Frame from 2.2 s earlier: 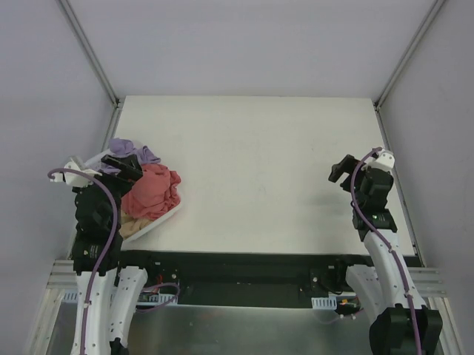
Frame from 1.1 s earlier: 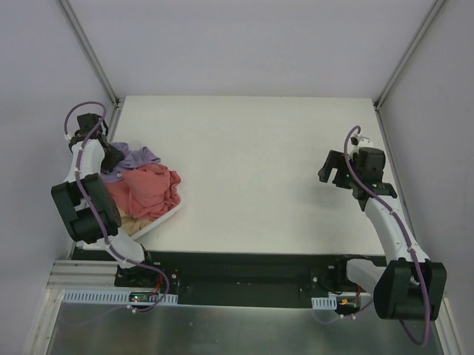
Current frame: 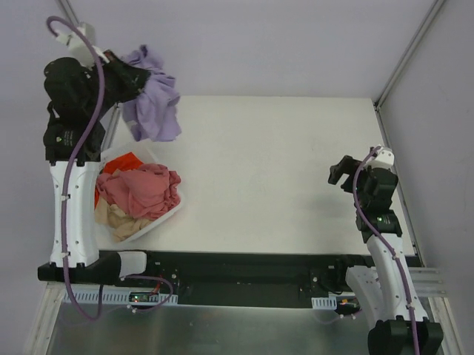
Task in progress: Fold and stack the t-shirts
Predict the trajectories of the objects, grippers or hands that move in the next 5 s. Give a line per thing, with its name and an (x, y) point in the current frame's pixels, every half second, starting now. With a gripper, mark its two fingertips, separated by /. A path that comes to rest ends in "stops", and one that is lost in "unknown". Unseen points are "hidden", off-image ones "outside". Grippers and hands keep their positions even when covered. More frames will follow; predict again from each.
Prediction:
purple t-shirt: (150, 96) (260, 149) (265, 174) (265, 174) (265, 174) (265, 174) (265, 174) (265, 174) (266, 175) (270, 181) (276, 185)
robot's left gripper: (145, 71)/(147, 70) (218, 97)/(241, 95) (214, 153)/(236, 147) (216, 160)/(238, 153) (204, 165)/(224, 156) (204, 166)/(224, 156) (205, 166)/(225, 156) (204, 169)/(224, 159) (208, 167)/(227, 157) (216, 163)/(232, 154) (230, 154)/(235, 152)
robot's right gripper: (332, 167)/(357, 174) (343, 166)/(368, 177) (322, 170)/(344, 177) (254, 190)/(274, 182) (229, 192)/(245, 184) (243, 191)/(244, 191) (236, 190)/(248, 186) (240, 187)/(241, 187) (253, 180)/(253, 180) (290, 199)/(290, 199) (314, 210)/(314, 210)

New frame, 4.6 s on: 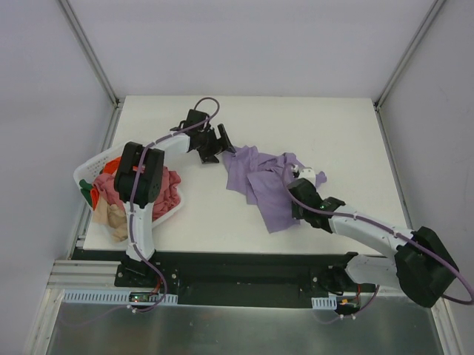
purple t-shirt: (273, 184) (278, 185) (277, 182) (274, 182) (273, 186) (273, 186) (274, 186) (276, 186) (276, 186) (272, 189) (263, 193)
robot's left gripper: (220, 160)/(236, 151) (232, 154)/(233, 153) (211, 153)/(212, 153) (203, 148)/(203, 148) (190, 167)/(210, 157) (205, 192)/(226, 184) (211, 193)/(229, 190) (215, 190)/(223, 190) (215, 193)/(216, 193) (207, 178)/(207, 178) (186, 167)/(186, 166)
robot's right gripper: (297, 208)/(297, 208) (321, 209)/(321, 209) (343, 203)/(343, 203) (341, 205)/(342, 205) (338, 191)/(360, 206) (335, 203)/(357, 218) (333, 206)/(354, 222) (332, 206)/(353, 221) (333, 206)/(354, 222) (334, 213)/(355, 230) (313, 219)/(333, 234)

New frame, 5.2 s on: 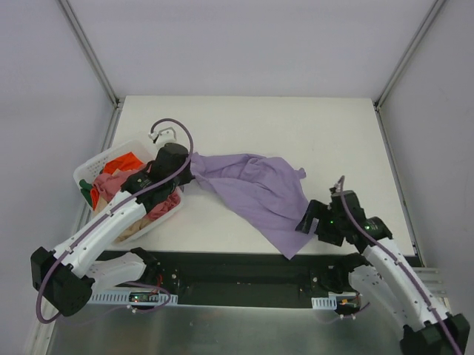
purple t-shirt: (259, 195) (259, 195) (258, 189) (256, 182) (265, 146) (260, 145) (275, 167) (282, 180) (282, 180) (282, 179) (280, 176)
robot's left gripper: (187, 170)/(188, 170) (189, 171)/(189, 171) (188, 172)/(189, 172) (192, 157)/(193, 157) (166, 87)/(167, 86) (122, 45)/(123, 45) (226, 50)/(227, 51) (224, 114)/(245, 121) (223, 141)/(246, 141) (209, 162)/(231, 156) (200, 146)/(221, 138)
robot's right gripper: (297, 230)/(319, 238) (274, 249)/(296, 246) (287, 241)/(292, 241) (310, 199)/(310, 199) (362, 131)/(362, 131) (418, 124)/(418, 124) (377, 104)/(377, 104) (338, 140)/(362, 143) (312, 182)/(335, 190) (316, 188)/(337, 199) (321, 185)/(341, 198)

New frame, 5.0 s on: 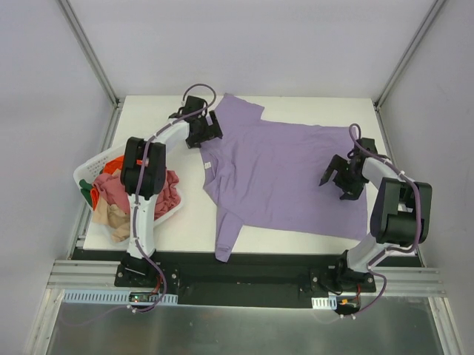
robot's left gripper: (200, 145)/(220, 137) (199, 147)/(221, 141) (209, 186)/(233, 183) (191, 183)/(214, 176) (199, 164)/(222, 159) (197, 186)/(222, 182) (194, 194)/(218, 189) (193, 192)/(218, 188) (198, 192)/(222, 188) (250, 213)/(273, 219) (244, 223)/(266, 228)
robot's right gripper: (321, 185)/(341, 197) (321, 182)/(341, 194) (318, 190)/(338, 202) (323, 189)/(342, 201) (328, 177)/(349, 187) (247, 208)/(267, 196) (236, 240)/(243, 234) (243, 221)/(243, 221) (281, 210)/(303, 213) (312, 189)/(334, 200) (323, 194)/(344, 208)

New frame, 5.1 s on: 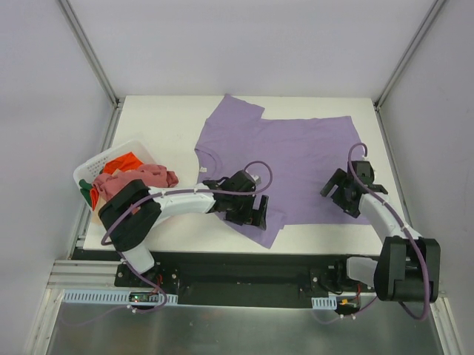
purple t-shirt: (283, 170) (280, 173) (279, 174) (279, 174) (278, 170) (276, 163) stops
robot's left gripper: (241, 224)/(263, 229) (216, 233)/(240, 239) (223, 186)/(248, 190) (213, 163)/(236, 161) (211, 148)/(233, 143) (211, 145)/(232, 140) (216, 181)/(241, 184) (215, 237)/(236, 245) (217, 246)/(226, 248) (218, 239)/(219, 239) (225, 222)/(226, 222)
robot's right gripper: (324, 195)/(344, 209) (325, 195)/(345, 210) (323, 175)/(344, 188) (326, 164)/(348, 171) (325, 155)/(347, 161) (326, 155)/(347, 162) (344, 172)/(367, 185) (347, 180)/(368, 197) (347, 181)/(368, 198) (356, 188)/(374, 207) (363, 202)/(374, 218)

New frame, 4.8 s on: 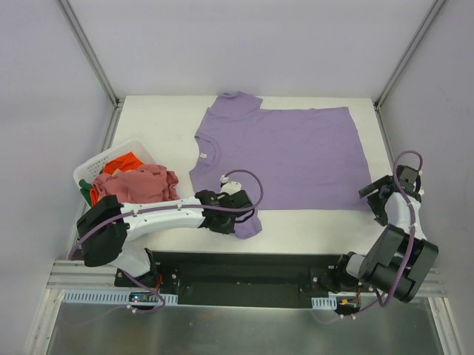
purple t-shirt: (276, 161) (277, 160) (277, 160) (276, 166) (277, 173) (279, 169) (279, 163) (279, 156) stops
robot's left gripper: (223, 227)/(224, 227) (227, 216)/(227, 216) (229, 217)/(229, 218) (222, 245)/(223, 245) (222, 254)/(222, 254) (233, 214)/(234, 214) (230, 173)/(231, 173) (231, 148)/(232, 148) (222, 133)/(223, 133) (204, 120)/(227, 123) (211, 155)/(233, 152)
robot's right gripper: (363, 198)/(376, 217) (365, 203)/(373, 214) (369, 202)/(370, 202) (368, 210)/(368, 210) (370, 221)/(370, 221) (365, 213)/(365, 213) (366, 189)/(366, 189) (368, 177)/(368, 178) (366, 172)/(367, 173) (365, 159)/(383, 176) (330, 168)/(351, 179)

